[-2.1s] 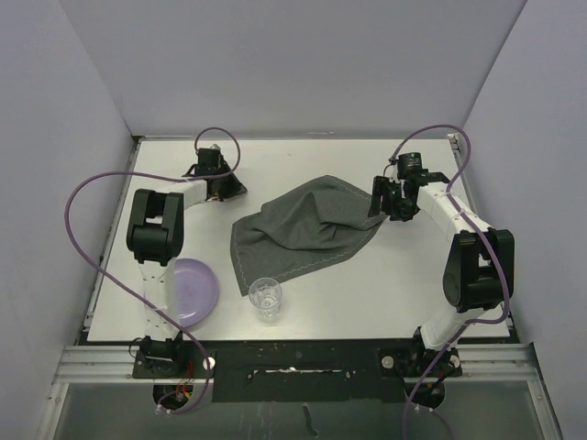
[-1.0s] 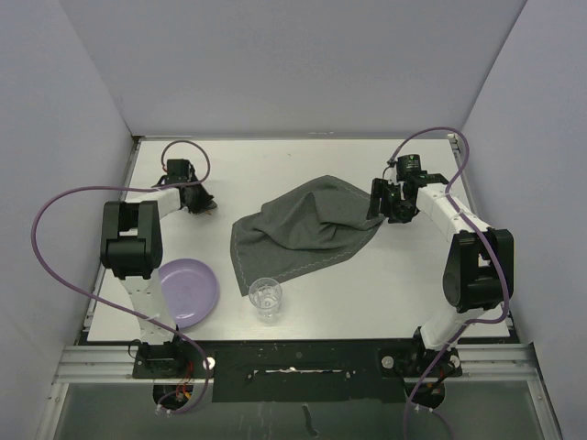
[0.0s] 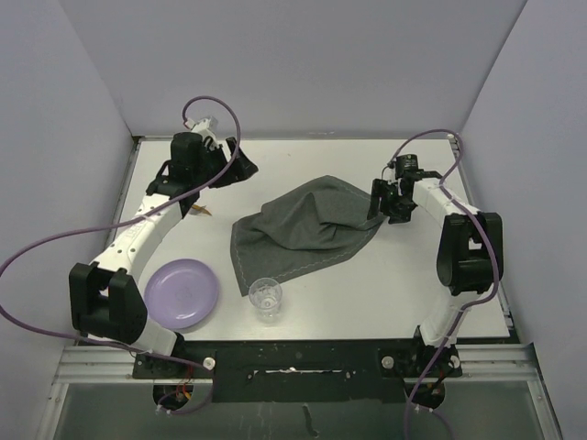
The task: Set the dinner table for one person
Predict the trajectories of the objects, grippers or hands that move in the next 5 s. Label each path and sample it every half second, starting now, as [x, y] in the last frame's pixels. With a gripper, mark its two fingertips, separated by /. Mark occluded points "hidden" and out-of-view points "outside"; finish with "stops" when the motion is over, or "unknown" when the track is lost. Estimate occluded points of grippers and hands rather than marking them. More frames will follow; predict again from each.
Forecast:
dark grey cloth placemat: [303, 231] [303, 231] [303, 231] [306, 226] [310, 223] [310, 225] [317, 216] [329, 215] [329, 224] [324, 227] [323, 227]
robot's left gripper: [235, 174]/[256, 168] [233, 181]/[255, 175] [233, 181]/[255, 176] [235, 191]/[257, 184] [237, 188]/[259, 181] [245, 174]/[263, 165] [247, 182]/[264, 172] [245, 176]/[263, 166] [246, 177]/[263, 167] [254, 169]/[270, 158] [249, 181]/[265, 170]
robot's right gripper: [370, 217]/[389, 221] [383, 214]/[399, 220] [383, 208]/[384, 209] [376, 174]/[378, 174] [383, 123]/[385, 123] [388, 160]/[390, 159] [377, 116]/[379, 116] [398, 105]/[401, 105] [389, 169]/[391, 169] [372, 170]/[400, 168] [320, 150]/[341, 148]

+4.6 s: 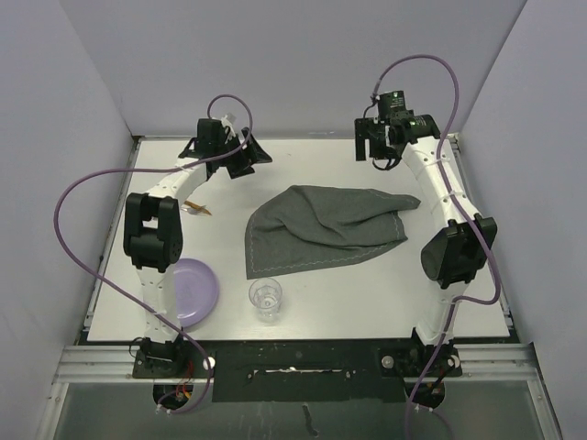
dark grey cloth placemat: [323, 227] [323, 227] [323, 227] [323, 228] [322, 233] [318, 246] [321, 263] [318, 268] [318, 269] [324, 264] [326, 264]
robot's left gripper: [254, 170]/[270, 160] [243, 181]/[259, 170] [235, 178]/[252, 167] [235, 184]/[251, 173] [233, 187]/[250, 176] [233, 186]/[249, 174] [233, 189]/[250, 178] [238, 191]/[255, 181] stops
robot's right gripper: [360, 158]/[390, 156] [314, 167]/[334, 166] [308, 185]/[323, 184] [308, 193]/[318, 192] [312, 202]/[314, 202] [302, 225]/[304, 224] [315, 280]/[317, 279] [308, 284]/[313, 280] [298, 242]/[304, 238] [318, 214]/[322, 212] [314, 234]/[325, 229]

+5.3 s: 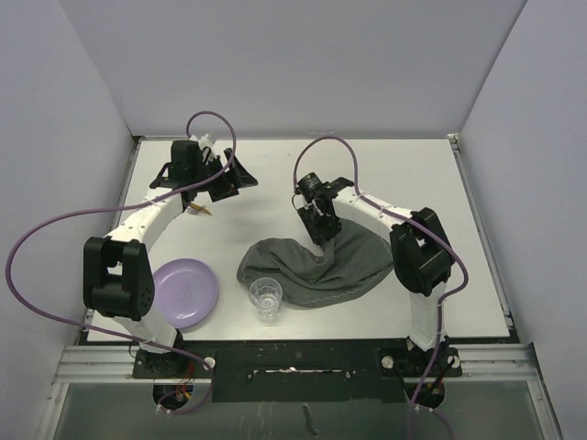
dark grey cloth placemat: [326, 266] [323, 259] [318, 249] [330, 270] [330, 270] [332, 269] [332, 269] [332, 269] [332, 269] [327, 254] [329, 265]
robot's right gripper: [317, 243]/[326, 239] [324, 223]/[326, 222] [328, 178]/[330, 177] [376, 242]/[379, 242] [348, 261]/[374, 261] [310, 228]/[327, 221] [332, 223]/[348, 219] [330, 240]/[344, 237] [334, 240]/[336, 240] [324, 195]/[326, 194] [310, 277]/[312, 275]

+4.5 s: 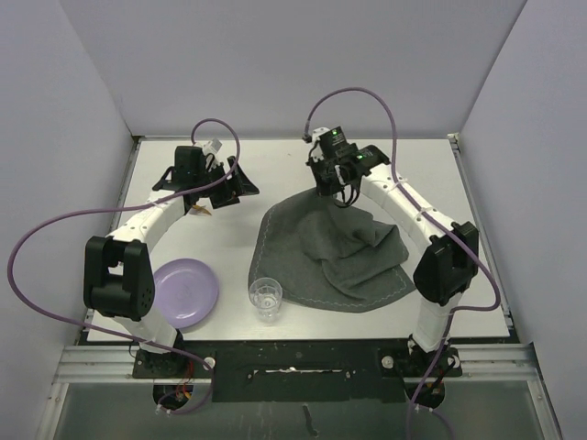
dark grey cloth placemat: [327, 254] [329, 265] [330, 275] stops
robot's left gripper: [240, 200]/[258, 191] [239, 198]/[257, 189] [242, 196]/[259, 186] [289, 216]/[299, 204] [304, 233]/[314, 230] [319, 242]/[326, 250] [325, 240]/[330, 248] [328, 241]/[331, 248] [327, 247]/[330, 253] stops
robot's right gripper: [319, 194]/[320, 193] [315, 291]/[317, 289] [309, 275]/[321, 266] [353, 243]/[367, 239] [356, 247]/[370, 243] [355, 247]/[369, 244] [358, 249]/[372, 245] stops

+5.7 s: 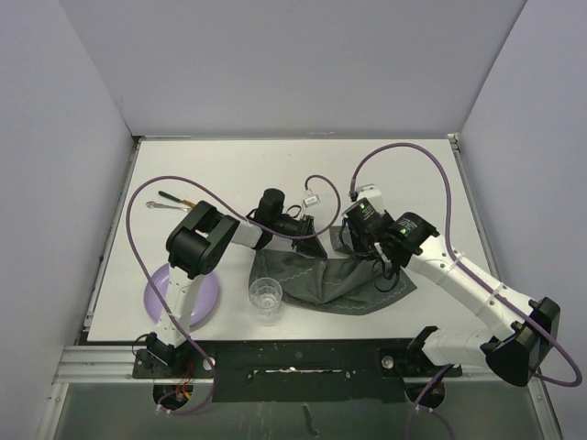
dark grey cloth placemat: [332, 279] [332, 276] [332, 273] [329, 265] [321, 247] [317, 241] [318, 245] [318, 246] [318, 246] [323, 237] [323, 232]
robot's left gripper: [327, 256]/[327, 257] [323, 259]/[323, 259] [319, 237]/[319, 237] [294, 208]/[295, 208] [280, 151]/[282, 151] [263, 150]/[264, 151] [264, 180]/[266, 180] [265, 178]/[266, 178] [267, 181]/[268, 181] [268, 183]/[270, 183] [269, 187]/[270, 187]
robot's right gripper: [363, 250]/[376, 247] [365, 249]/[378, 246] [368, 233]/[381, 231] [376, 200]/[388, 199] [378, 197]/[388, 198] [375, 199]/[384, 200] [372, 197]/[381, 200] [365, 199]/[372, 203] [359, 211]/[360, 213] [357, 186]/[358, 187] [341, 195]/[343, 195]

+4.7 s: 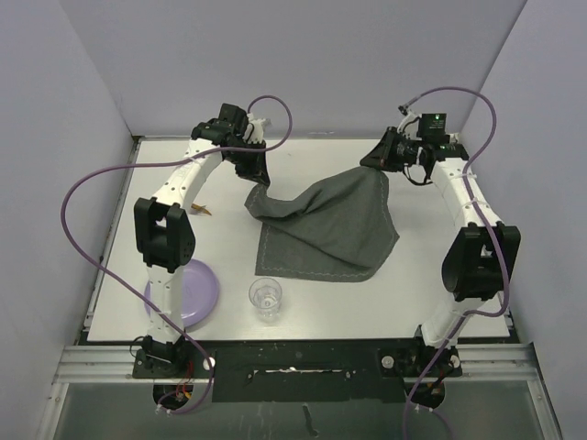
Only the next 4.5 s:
dark grey cloth placemat: [327, 228] [320, 236] [323, 239] [323, 241] [323, 241] [323, 241] [323, 241] [323, 241] [323, 240] [329, 219]
robot's right gripper: [360, 164]/[362, 164] [334, 267]/[342, 266] [330, 235]/[348, 231] [368, 233]/[381, 235] [372, 231]/[382, 234] [369, 232]/[377, 236] [368, 234]/[375, 238] [369, 236]/[372, 237] [369, 232]/[370, 233] [384, 170]/[386, 170]

